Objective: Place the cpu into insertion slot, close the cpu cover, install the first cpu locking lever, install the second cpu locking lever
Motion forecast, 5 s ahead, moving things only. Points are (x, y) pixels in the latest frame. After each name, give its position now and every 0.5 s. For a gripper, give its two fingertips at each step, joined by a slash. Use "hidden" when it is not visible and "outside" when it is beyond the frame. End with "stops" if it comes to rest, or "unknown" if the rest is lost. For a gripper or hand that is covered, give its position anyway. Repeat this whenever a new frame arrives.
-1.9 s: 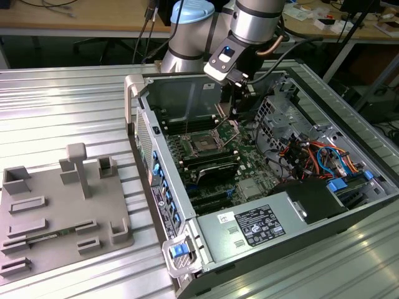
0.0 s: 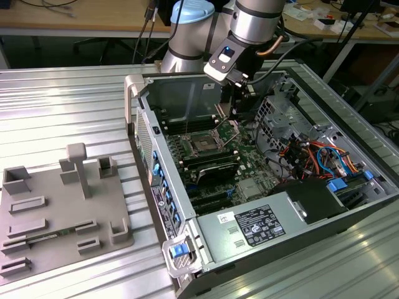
square silver CPU chip: (223, 110) (221, 111) (218, 113) (214, 115) (212, 118) (209, 121) (209, 122) (209, 122) (208, 123) (208, 125) (206, 127)
gripper: (233, 116)/(226, 103) (232, 117)/(224, 103) (229, 119)/(220, 106) (225, 121)/(217, 108) (223, 123)/(214, 110) (219, 127)/(211, 114) (219, 127)/(211, 114) (219, 127)/(211, 114) (219, 127)/(211, 114) (218, 129)/(210, 116) (215, 132)/(207, 119)

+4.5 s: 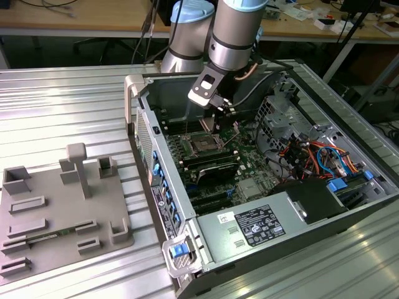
square silver CPU chip: (208, 125) (206, 127) (204, 130) (203, 132) (202, 133) (202, 133) (202, 134) (202, 135) (202, 136) stops
gripper: (218, 129)/(210, 116) (215, 132)/(207, 119) (212, 135)/(205, 122) (211, 137)/(204, 124) (211, 139)/(204, 126) (211, 139)/(204, 126) (211, 139)/(203, 126) (210, 140)/(202, 127) (209, 141)/(202, 128) (209, 142)/(202, 130) (210, 144)/(203, 132)

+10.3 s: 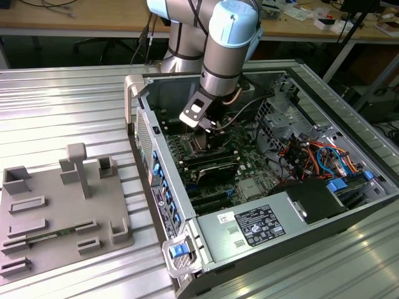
gripper: (210, 147)/(201, 131) (211, 147)/(201, 131) (210, 147)/(202, 133) (211, 147)/(203, 134) (211, 148)/(203, 134) (211, 147)/(203, 134) (212, 148)/(204, 134) (213, 148)/(203, 131) (214, 146)/(204, 129) (214, 143)/(204, 126) (212, 137)/(207, 129)

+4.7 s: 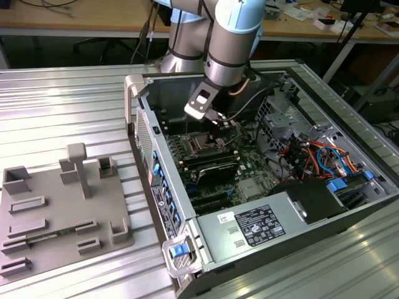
gripper: (213, 140)/(206, 128) (210, 134)/(209, 131) (210, 132)/(210, 132) (210, 132)/(210, 132) (210, 132)/(210, 132) (210, 132)/(210, 132) (213, 132)/(213, 131) (214, 128)/(214, 128) (220, 127)/(220, 127) (224, 126)/(224, 126) (225, 122)/(225, 122)

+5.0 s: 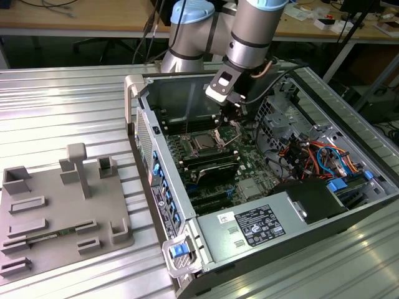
gripper: (225, 122)/(225, 122) (228, 121)/(228, 121) (231, 120)/(231, 120) (234, 118)/(233, 118) (241, 117)/(241, 117) (245, 116)/(245, 116) (247, 118)/(247, 117) (246, 120)/(246, 120) (245, 123)/(245, 123) stops

